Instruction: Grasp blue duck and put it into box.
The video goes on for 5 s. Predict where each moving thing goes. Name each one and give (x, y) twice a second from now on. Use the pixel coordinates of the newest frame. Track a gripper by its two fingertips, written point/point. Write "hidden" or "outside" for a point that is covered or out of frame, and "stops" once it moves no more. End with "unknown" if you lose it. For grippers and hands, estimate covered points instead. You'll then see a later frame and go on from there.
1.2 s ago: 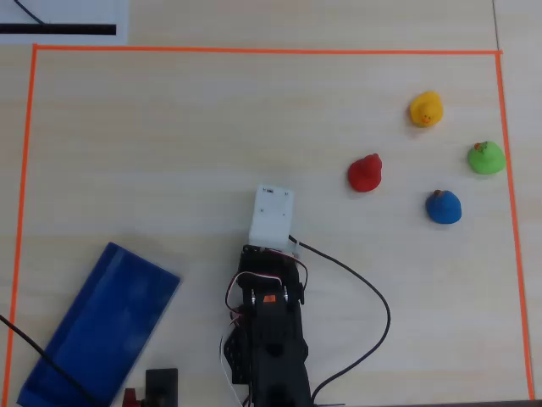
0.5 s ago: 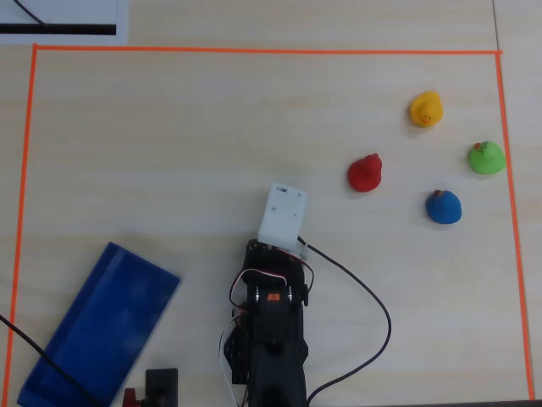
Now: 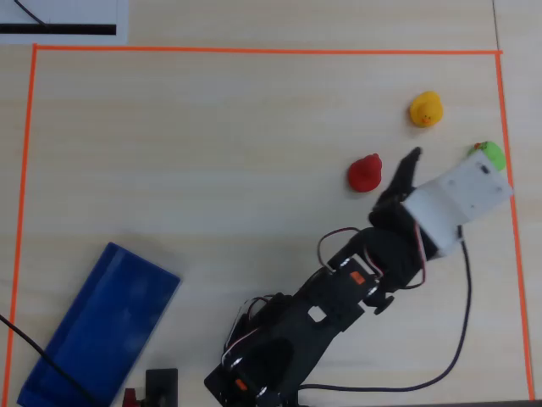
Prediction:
gripper: (452, 185)/(429, 154) (529, 202)/(515, 167) (495, 220)/(482, 188) (471, 214)/(457, 184) (457, 214)/(443, 185) (461, 212)/(448, 185) (459, 210)/(455, 204) (461, 181)/(458, 176) (304, 167)/(300, 162) (177, 254)/(170, 253) (110, 288)/(103, 289)

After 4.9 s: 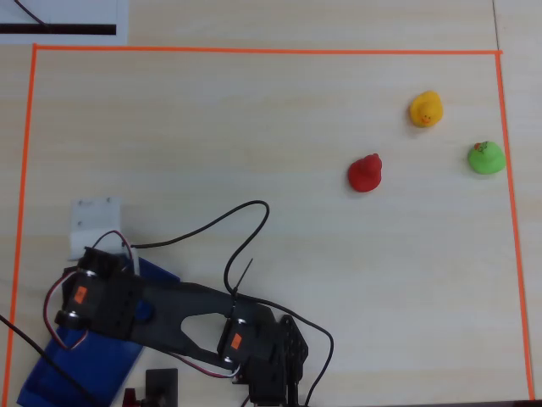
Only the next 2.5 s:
gripper: (121, 286)/(114, 286) (123, 301)/(116, 303) (141, 262)/(105, 265) (215, 173)/(215, 173) (262, 200)/(262, 200) (264, 253)/(262, 252)

